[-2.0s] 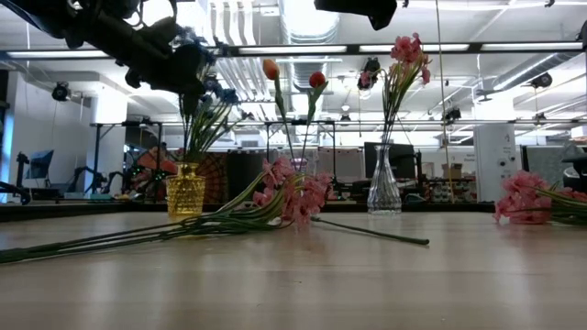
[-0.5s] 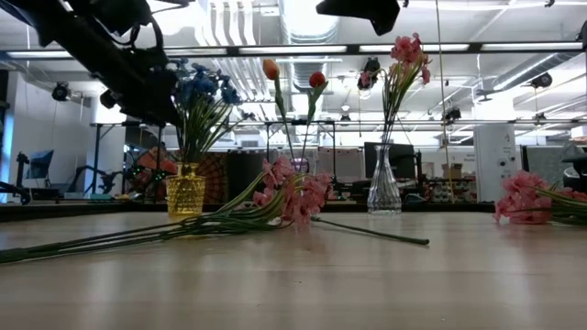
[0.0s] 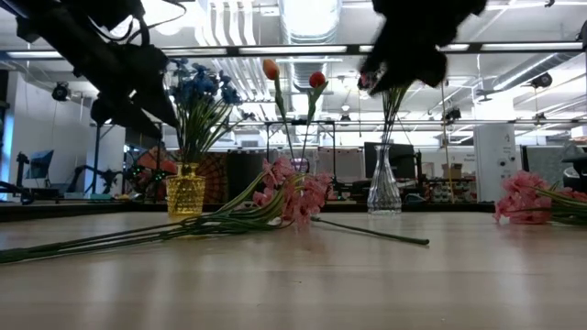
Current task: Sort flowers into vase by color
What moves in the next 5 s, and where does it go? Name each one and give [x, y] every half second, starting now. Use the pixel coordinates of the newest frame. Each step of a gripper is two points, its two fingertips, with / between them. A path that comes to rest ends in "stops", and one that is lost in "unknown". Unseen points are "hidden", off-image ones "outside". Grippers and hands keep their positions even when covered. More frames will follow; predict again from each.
pink flower bunch: [211, 218] [211, 218] [211, 218] [211, 218] [211, 218] [211, 218] [211, 218] [211, 218] [211, 217] [214, 164] [203, 97]
robot's left gripper: [162, 136]/[176, 126] [168, 107]/[175, 90] [181, 58]/[178, 37] [182, 47]/[177, 25] [184, 49]/[179, 28] [185, 66]/[181, 40] [186, 157]/[184, 140] [185, 220]/[194, 229] [182, 227]/[190, 234] [176, 227]/[177, 228] [192, 97]/[192, 97]
robot's right gripper: [363, 74]/[370, 93] [433, 129]/[444, 140] [395, 172]/[406, 180] [362, 204]/[376, 207] [332, 215]/[347, 213] [332, 215]/[347, 213] [363, 199]/[372, 194] [385, 133]/[390, 137] [391, 122]/[394, 127] [398, 113]/[400, 119] [415, 30]/[413, 46]

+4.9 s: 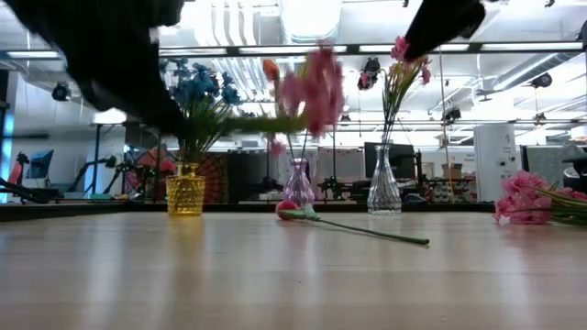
pink flower bunch: [216, 121] [151, 0] [179, 0] [232, 0] [253, 0] [257, 0] [266, 0] [314, 0] [333, 2] [352, 5] [360, 18]
robot's left gripper: [187, 134]/[187, 134] outside outside outside outside outside outside outside [213, 9]/outside [176, 53]/[172, 38] [174, 56]/[171, 43]
robot's right gripper: [410, 43]/[409, 59] [422, 34]/[416, 54] outside outside outside outside outside outside outside [344, 3]/[346, 4] [356, 22]/[358, 22]

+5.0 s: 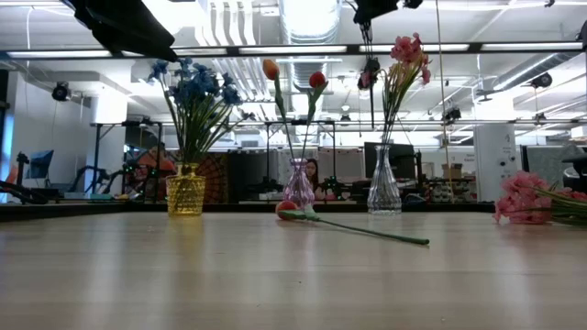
pink flower bunch: [360, 18] [362, 29] [361, 36] [360, 43] [360, 45] [360, 48] [360, 50] [360, 51] [360, 53] [360, 56] [361, 58]
robot's right gripper: [356, 22]/[358, 22] [357, 33]/[359, 32] [353, 40]/[355, 40] [353, 41]/[355, 41] [353, 44]/[355, 44] [355, 45]/[357, 45] [355, 47]/[357, 47] stops

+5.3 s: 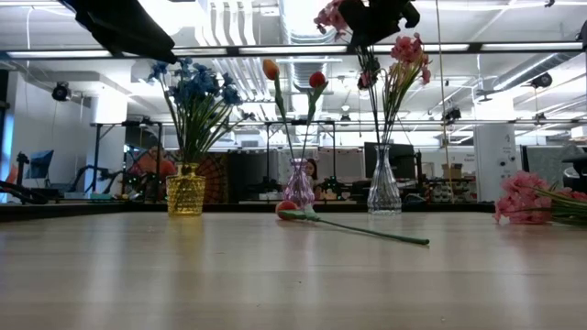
robot's right gripper: [352, 47]/[364, 46] [354, 45]/[366, 44] [354, 44]/[368, 44] [357, 44]/[365, 44] [362, 40]/[364, 40] [362, 41]/[364, 41] [364, 44]/[366, 44] [365, 45]/[366, 45] [365, 47]/[367, 46] [366, 54]/[368, 54] [366, 56]/[368, 56]

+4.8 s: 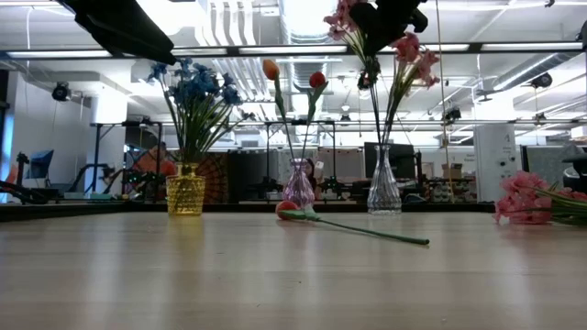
pink flower bunch: [366, 65] [366, 67] [366, 70] [366, 72] [366, 75] [366, 75] [365, 78] [362, 89] stops
robot's right gripper: [366, 54]/[368, 54] [366, 57]/[368, 57] [366, 58]/[368, 57] [367, 65]/[369, 64] [368, 67]/[369, 67] [368, 68]/[369, 67] [368, 69]/[370, 68] [364, 80]/[366, 80] stops

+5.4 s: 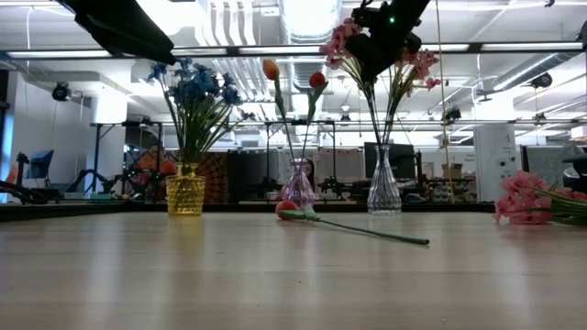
pink flower bunch: [362, 89] [363, 93] [364, 97] [364, 99] [364, 99] [364, 100] stops
robot's right gripper: [365, 81]/[366, 80] [365, 82]/[366, 81] [367, 89]/[368, 88] [367, 91]/[368, 90] [367, 91]/[368, 91] [367, 93]/[369, 92] [368, 95]/[370, 94] [370, 100]/[371, 99] [369, 99]/[370, 99] [367, 95]/[369, 95] [367, 95]/[375, 93]

